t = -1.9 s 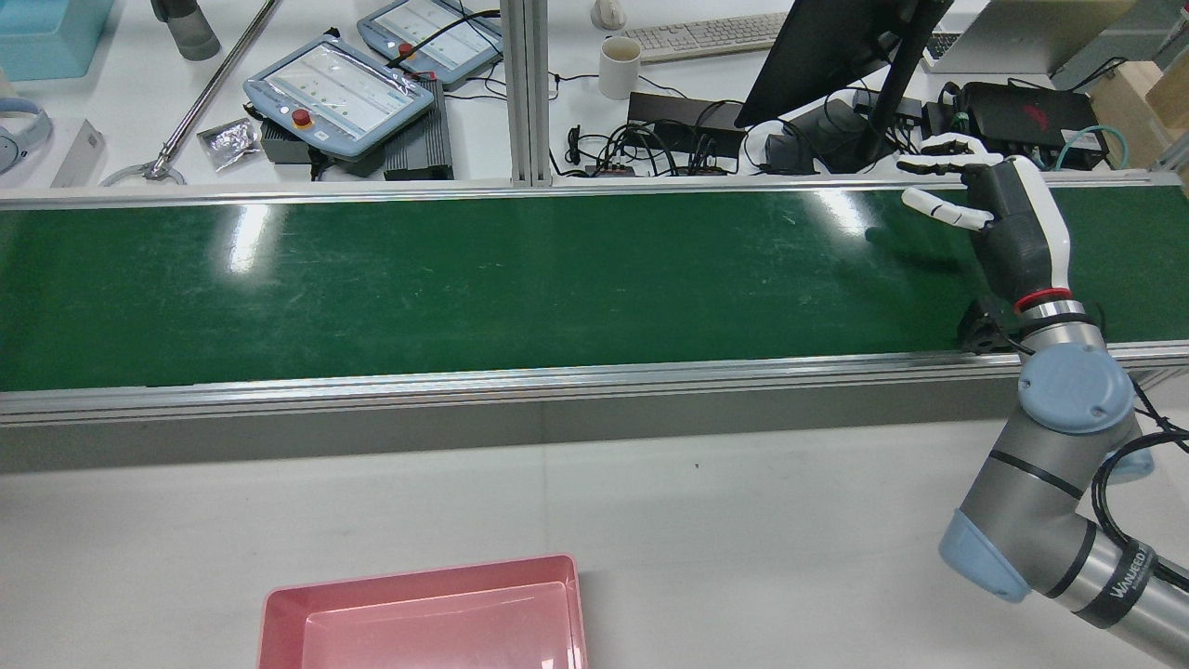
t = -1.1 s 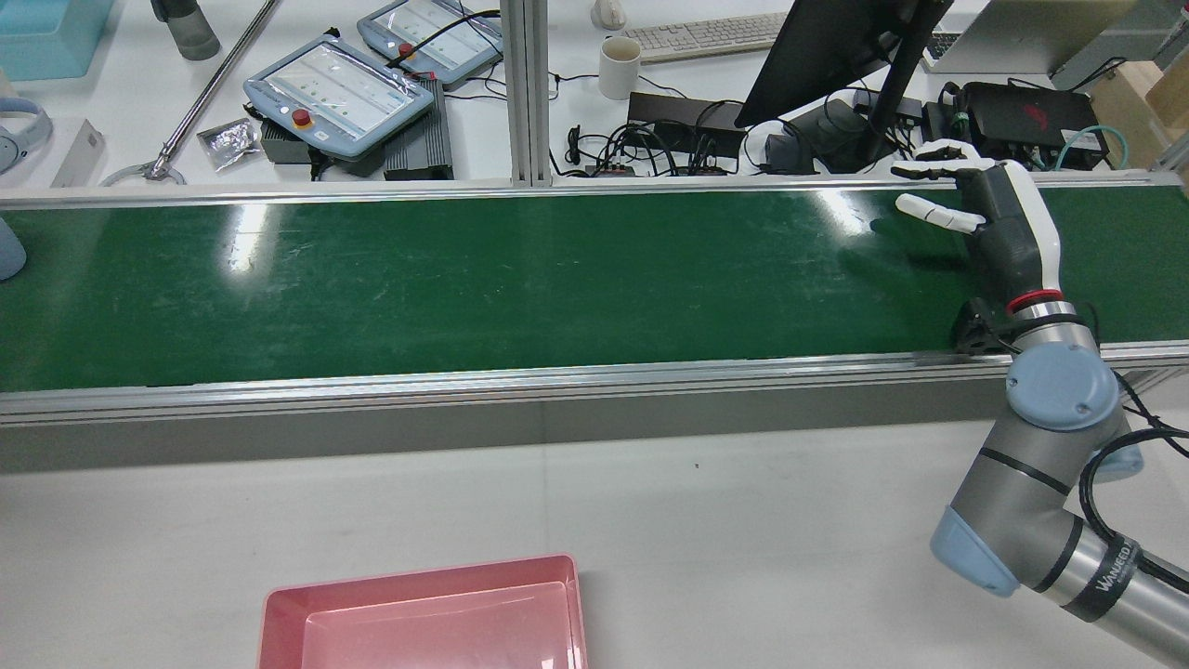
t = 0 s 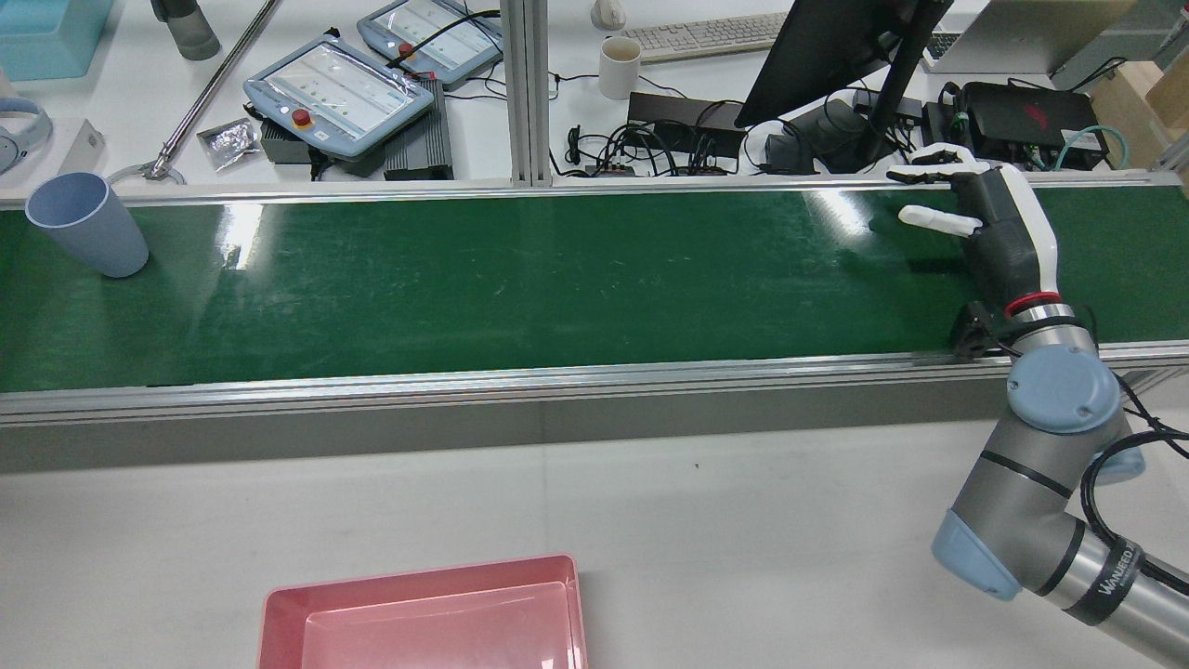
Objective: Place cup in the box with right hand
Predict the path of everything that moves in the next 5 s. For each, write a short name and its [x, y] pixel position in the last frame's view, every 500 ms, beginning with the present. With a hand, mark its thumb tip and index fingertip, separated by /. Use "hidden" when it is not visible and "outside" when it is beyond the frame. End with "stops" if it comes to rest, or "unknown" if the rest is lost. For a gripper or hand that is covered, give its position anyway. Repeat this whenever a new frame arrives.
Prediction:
blue plastic cup: [89, 223] [151, 221] [210, 219] [269, 217] [329, 216] [383, 214] [442, 212] [500, 210] [556, 209] [613, 209] [670, 207]

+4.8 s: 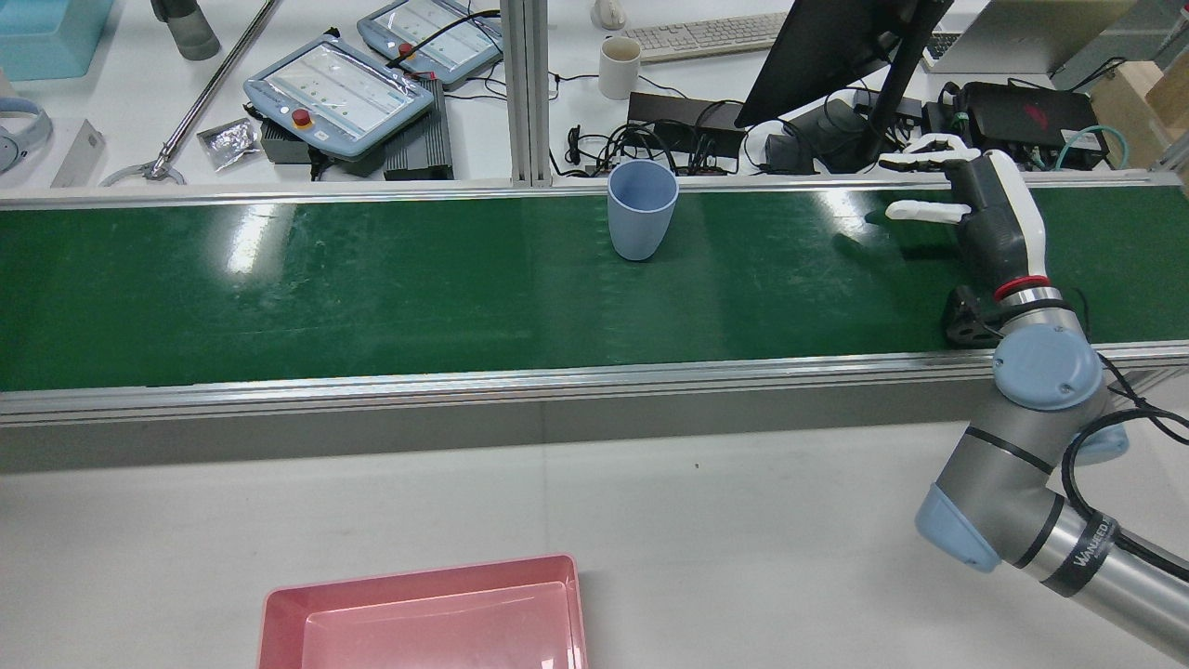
blue plastic cup: [641, 208] [698, 206] [754, 204] [806, 203] [843, 201] [867, 197] [882, 190] [887, 173] [859, 156] [748, 235] [611, 418]
five-fingered robot hand: [888, 210]/[879, 162] [878, 206]/[870, 160] [868, 204]/[861, 159] [855, 212]/[849, 165] [853, 212]/[849, 165] [862, 203]/[862, 163] [872, 195]/[875, 157] [875, 181]/[878, 139] [851, 171]/[851, 116] [746, 271]/[735, 177] [608, 471]/[586, 365]

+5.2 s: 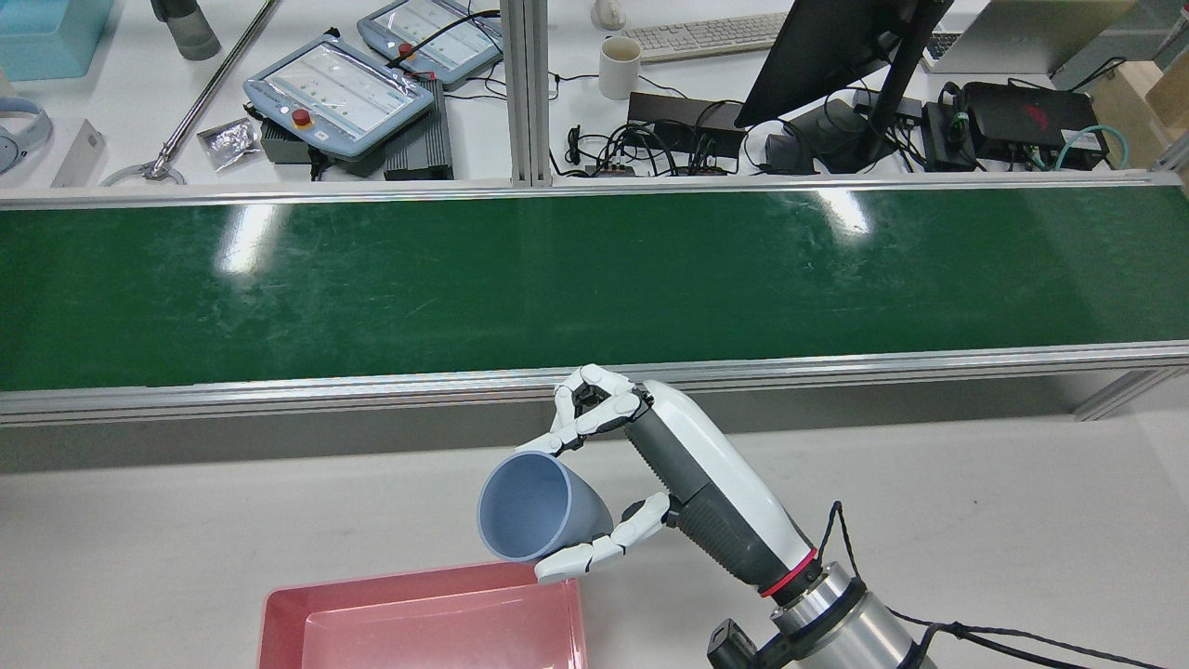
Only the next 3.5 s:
blue plastic cup: [542, 509] [451, 563] [429, 654] hidden hidden hidden hidden hidden
five-fingered robot hand: [539, 571]/[511, 459] [440, 624]/[425, 513] [464, 537]/[435, 531] [564, 464]/[511, 452] [692, 384]/[617, 346] [858, 241]/[787, 186] [953, 132]/[912, 88] [1050, 82]/[1016, 56]

